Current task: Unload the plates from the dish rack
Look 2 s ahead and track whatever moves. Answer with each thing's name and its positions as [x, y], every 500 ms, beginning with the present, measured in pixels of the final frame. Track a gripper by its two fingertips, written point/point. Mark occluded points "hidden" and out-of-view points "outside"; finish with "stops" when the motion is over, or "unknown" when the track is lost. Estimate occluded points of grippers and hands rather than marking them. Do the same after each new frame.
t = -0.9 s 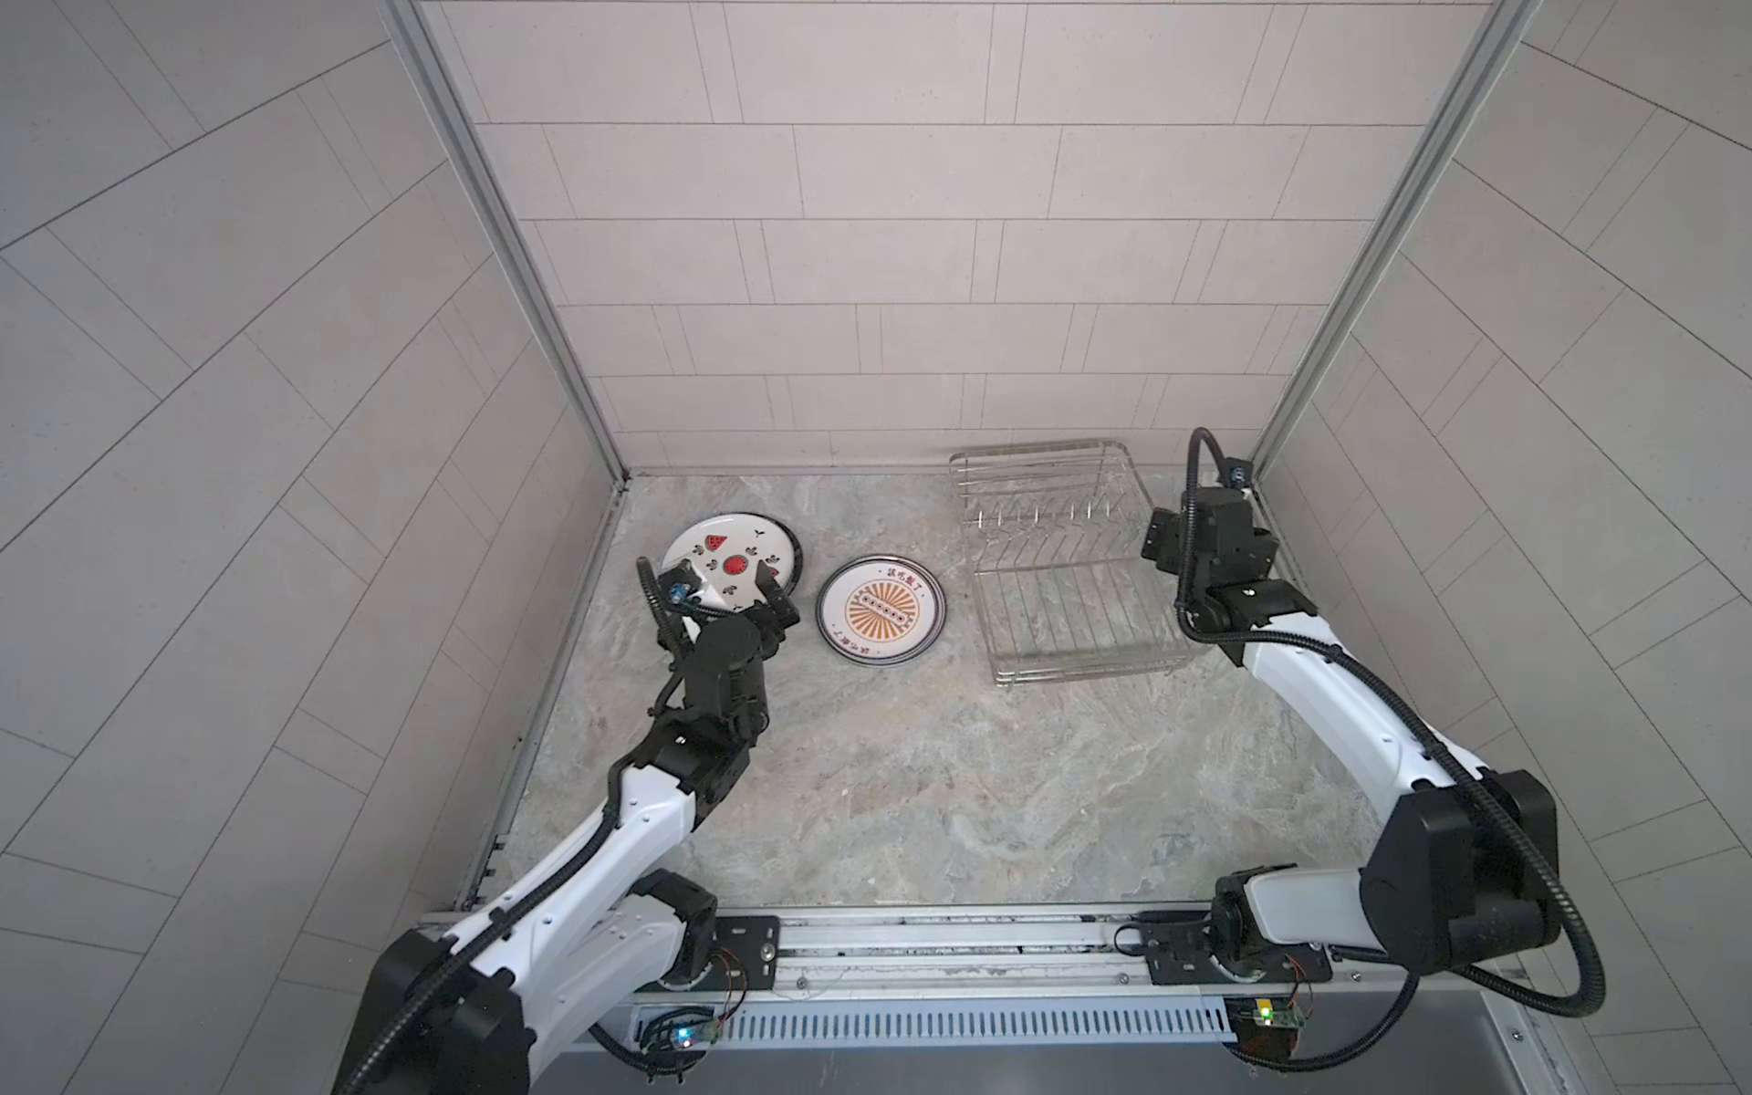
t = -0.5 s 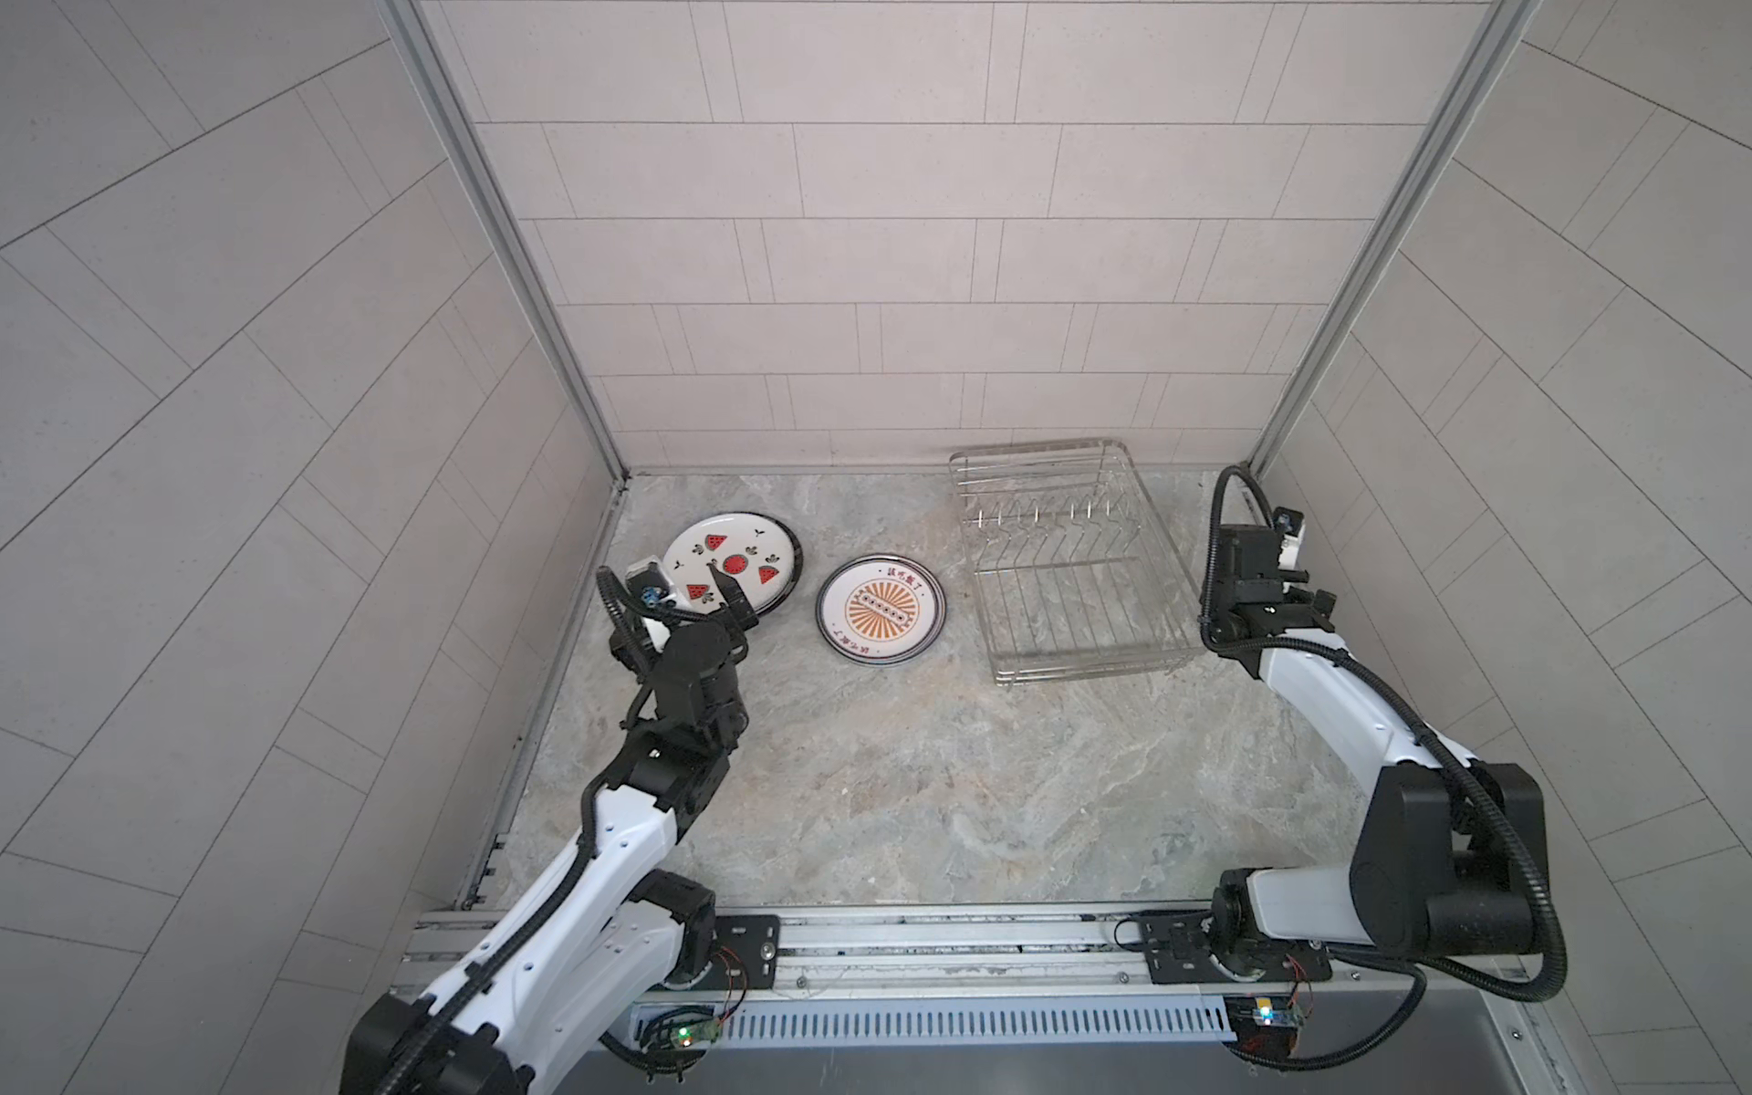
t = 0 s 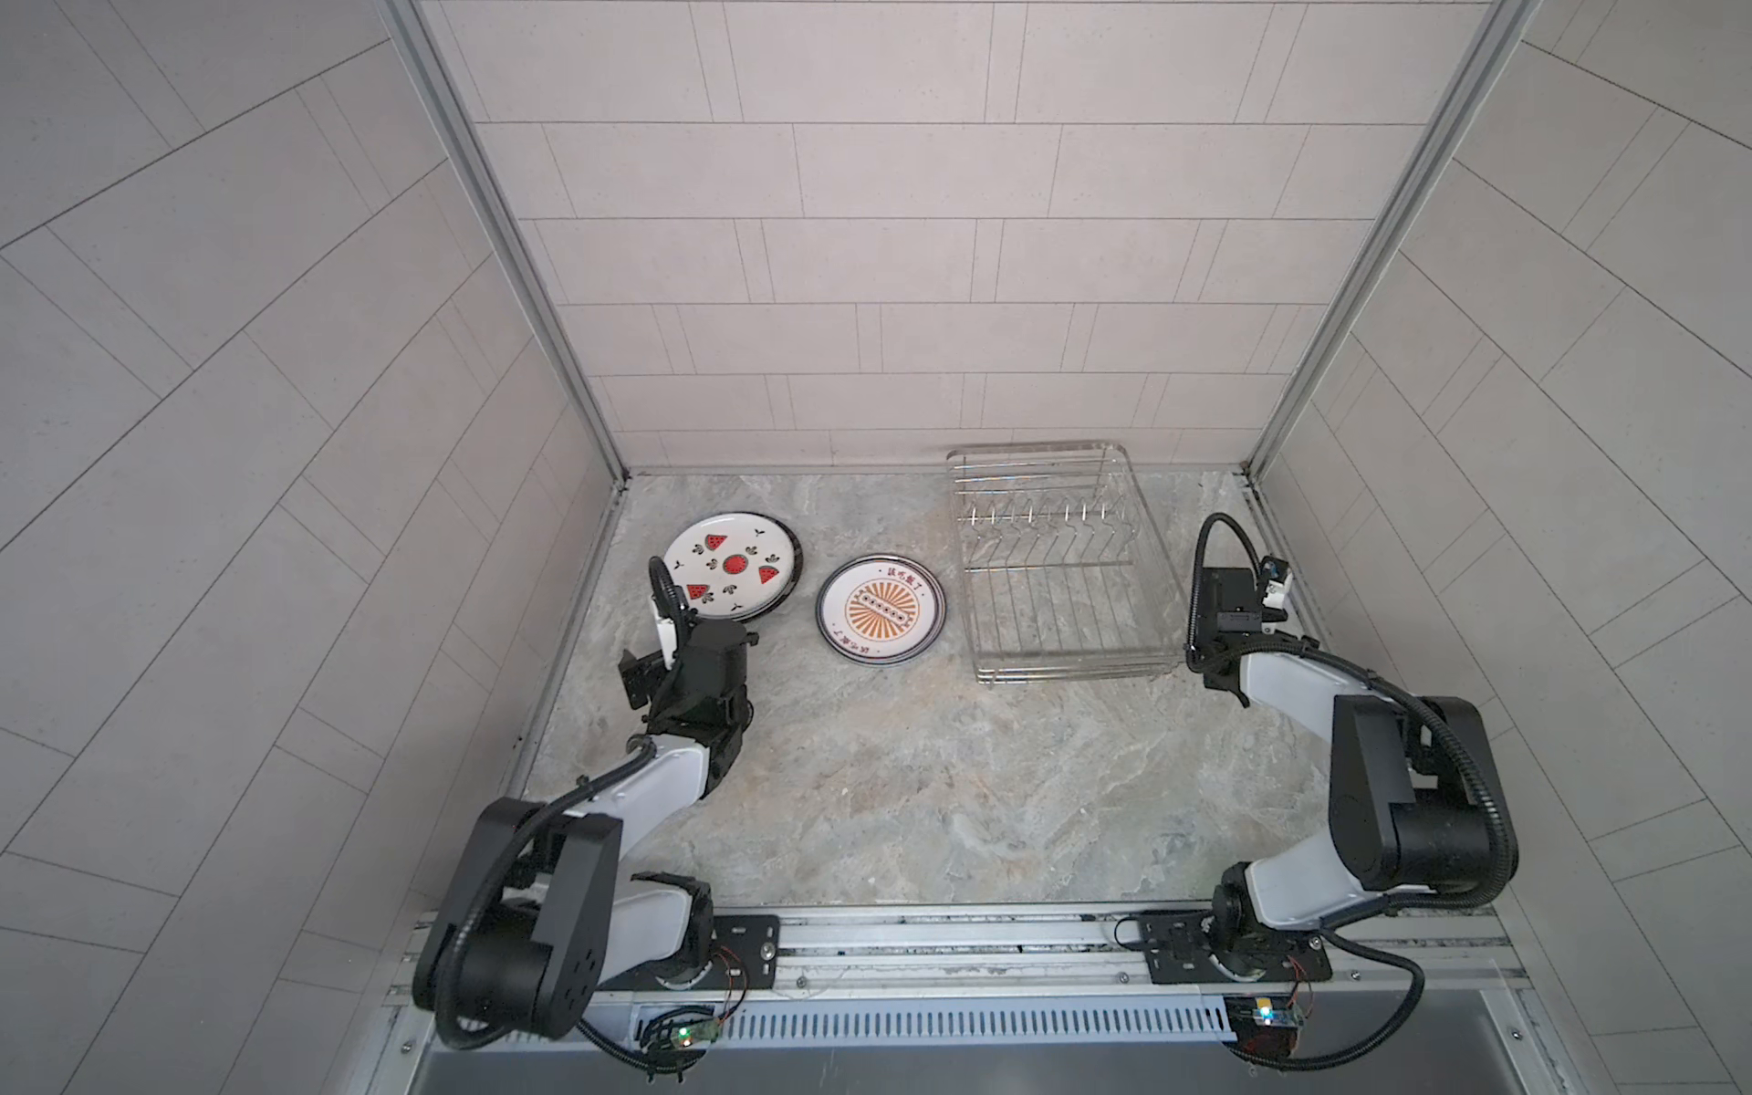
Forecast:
wire dish rack: [1059, 561] [1046, 564] [1021, 567] stops
left gripper: [624, 652]/[673, 641] [621, 652]/[682, 643] [646, 646]/[709, 635] [663, 627]/[729, 618] [668, 624]/[736, 616]
right gripper: [1213, 641]/[1276, 649] [1191, 641]/[1254, 649] [1152, 622]/[1218, 630] stops

